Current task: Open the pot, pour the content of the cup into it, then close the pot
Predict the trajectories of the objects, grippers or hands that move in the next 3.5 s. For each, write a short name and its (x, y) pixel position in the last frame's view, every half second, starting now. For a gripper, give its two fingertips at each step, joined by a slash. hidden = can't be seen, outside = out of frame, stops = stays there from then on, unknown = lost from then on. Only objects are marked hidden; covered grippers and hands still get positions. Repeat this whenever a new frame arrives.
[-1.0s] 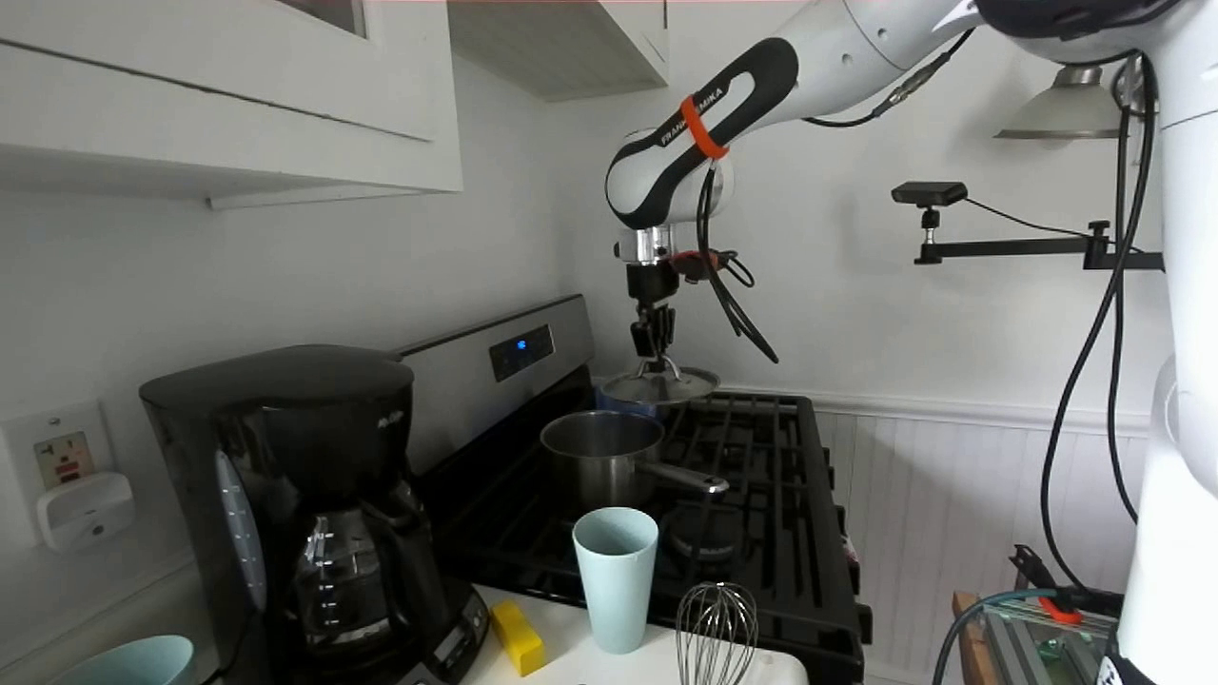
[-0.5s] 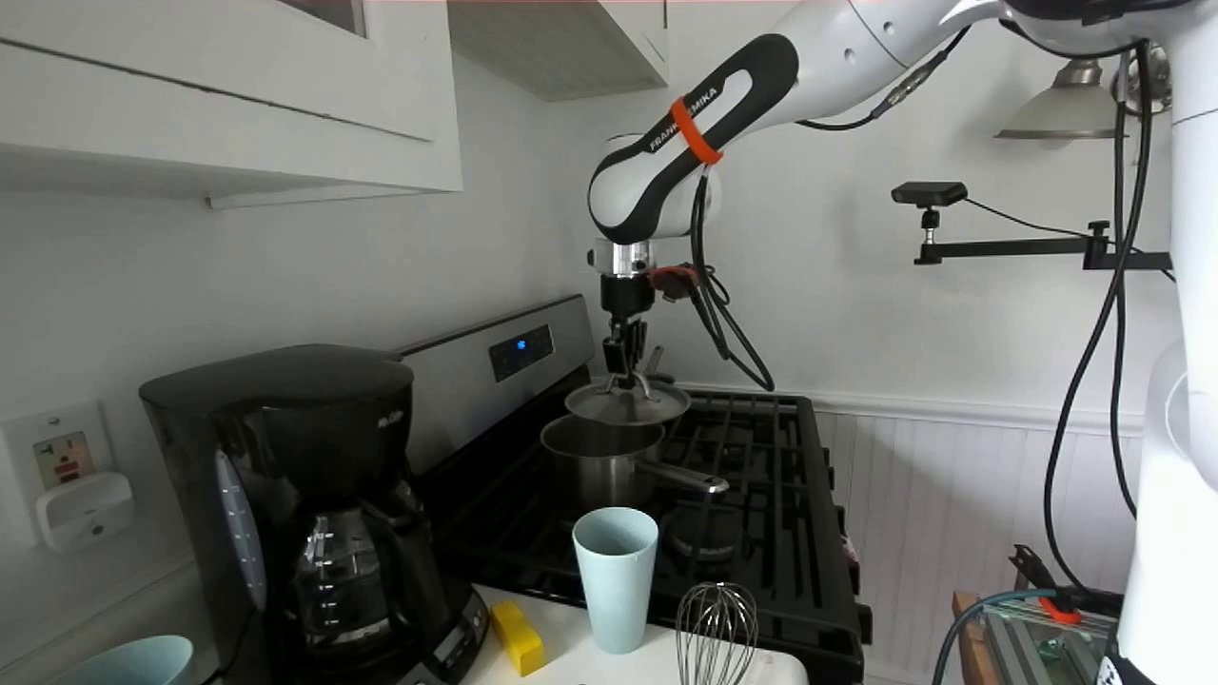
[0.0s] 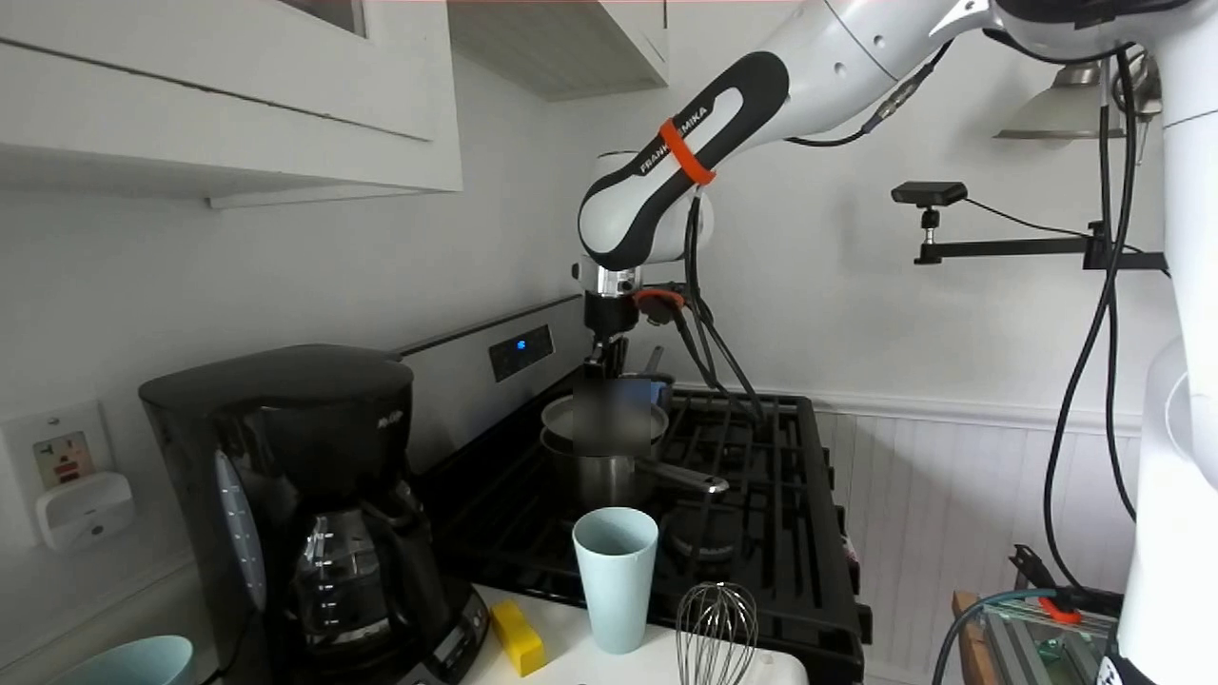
gripper: (607, 404)/(605, 406) (598, 414)/(596, 417) (598, 417)/(596, 420) (601, 416)/(599, 418) (603, 415)/(599, 421) (616, 382)/(600, 397) (650, 316)/(623, 326) (668, 277)/(639, 278)

